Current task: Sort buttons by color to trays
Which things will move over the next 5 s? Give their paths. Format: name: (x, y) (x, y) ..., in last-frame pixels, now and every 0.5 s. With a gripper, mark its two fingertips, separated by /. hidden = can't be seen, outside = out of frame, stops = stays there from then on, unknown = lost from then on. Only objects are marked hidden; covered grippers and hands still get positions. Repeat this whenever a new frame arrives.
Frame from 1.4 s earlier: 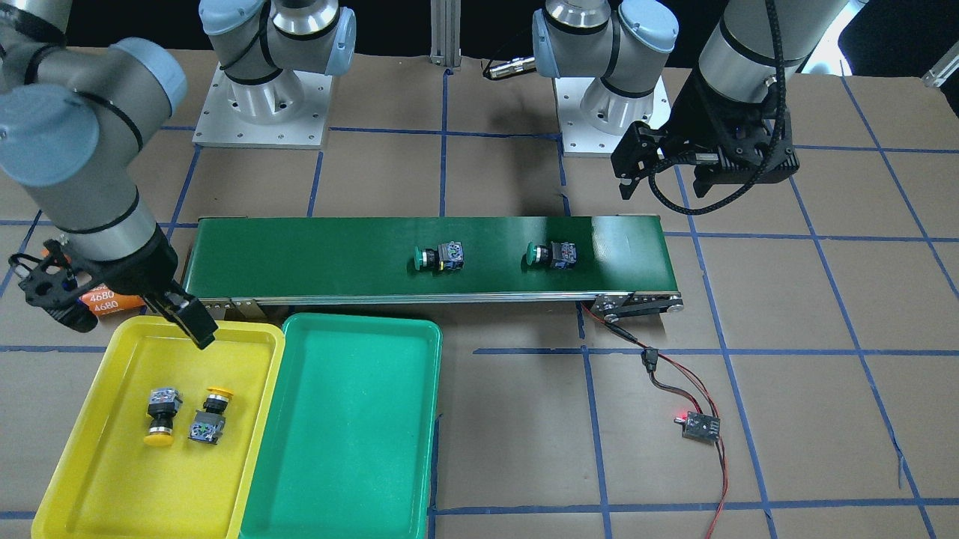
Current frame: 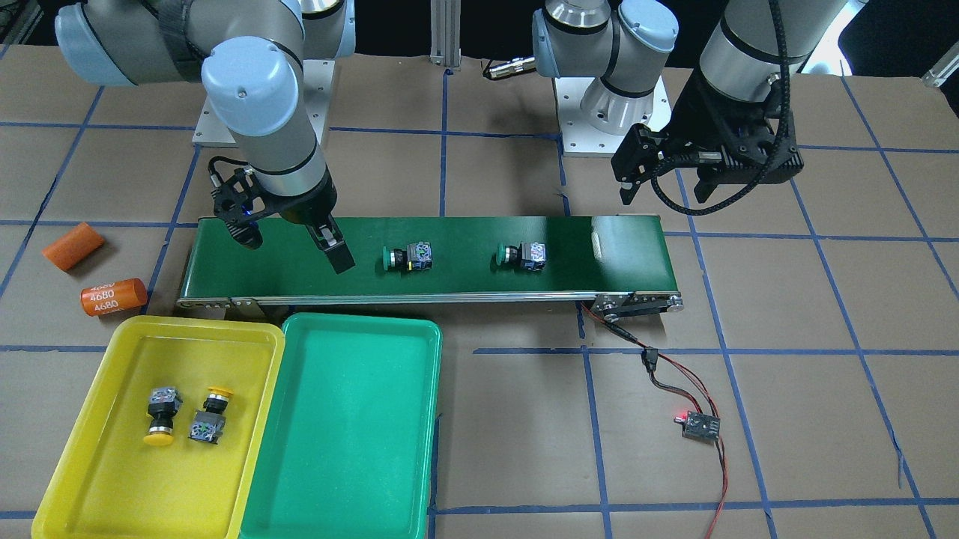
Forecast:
green push button: (408, 258) (396, 258) (385, 259) (374, 259) (370, 280) (365, 314) (358, 373) (354, 410) stops
green push button: (521, 256) (510, 257) (499, 257) (487, 258) (476, 258) (465, 258) (453, 258) (441, 258) (429, 258) (418, 258) (407, 258)
robot's right gripper: (343, 267)/(317, 223) (377, 284)/(352, 241) (379, 279)/(355, 237) (378, 280)/(358, 239) (372, 281)/(362, 262) (368, 339)/(357, 321) (364, 366)/(346, 335) (364, 305)/(341, 260) (384, 283)/(366, 238) (391, 278)/(374, 233) (397, 275)/(379, 230)

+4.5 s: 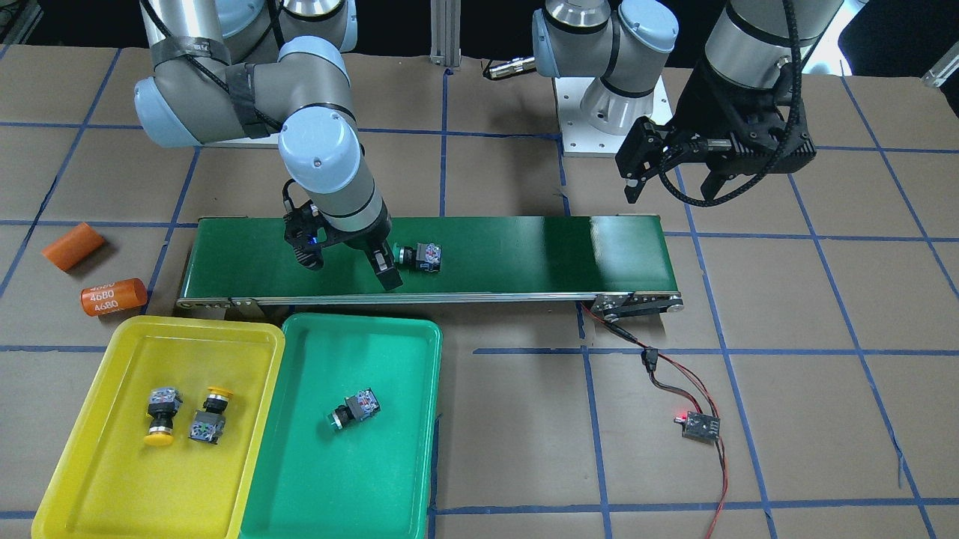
green push button: (417, 258) (406, 258) (399, 263) (402, 275) (383, 329) (364, 382) stops
robot's right gripper: (393, 278)/(375, 233) (397, 274)/(379, 230) (394, 271)/(384, 249) (392, 293)/(382, 276) (355, 347)/(351, 339) (339, 357)/(319, 329) (328, 302)/(278, 276) (311, 225)/(248, 215) (270, 164)/(203, 162) (249, 146)/(176, 143) (250, 168)/(176, 164)

